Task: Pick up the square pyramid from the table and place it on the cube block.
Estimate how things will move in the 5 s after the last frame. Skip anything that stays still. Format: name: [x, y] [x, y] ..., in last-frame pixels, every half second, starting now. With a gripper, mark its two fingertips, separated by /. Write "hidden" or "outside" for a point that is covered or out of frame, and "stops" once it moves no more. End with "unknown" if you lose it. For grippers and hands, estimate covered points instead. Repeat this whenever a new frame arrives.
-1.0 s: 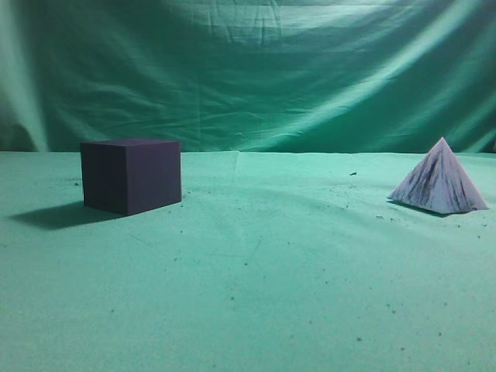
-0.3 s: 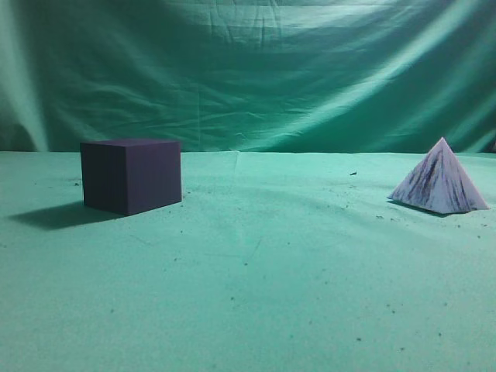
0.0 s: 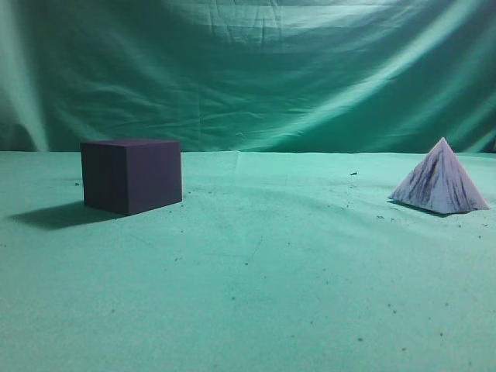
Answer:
marbled white square pyramid: [439, 183] [439, 183] [439, 183] [439, 183] [439, 183] [438, 183] [414, 122] [318, 38] [168, 47] [131, 116] [129, 115]
black two-finger gripper: outside outside outside outside [401, 175]/[473, 169] [410, 197]/[470, 185] [395, 136]/[442, 124] [300, 41]/[345, 36] [146, 45]/[198, 42] [103, 117]/[163, 108] [83, 109]/[177, 98]

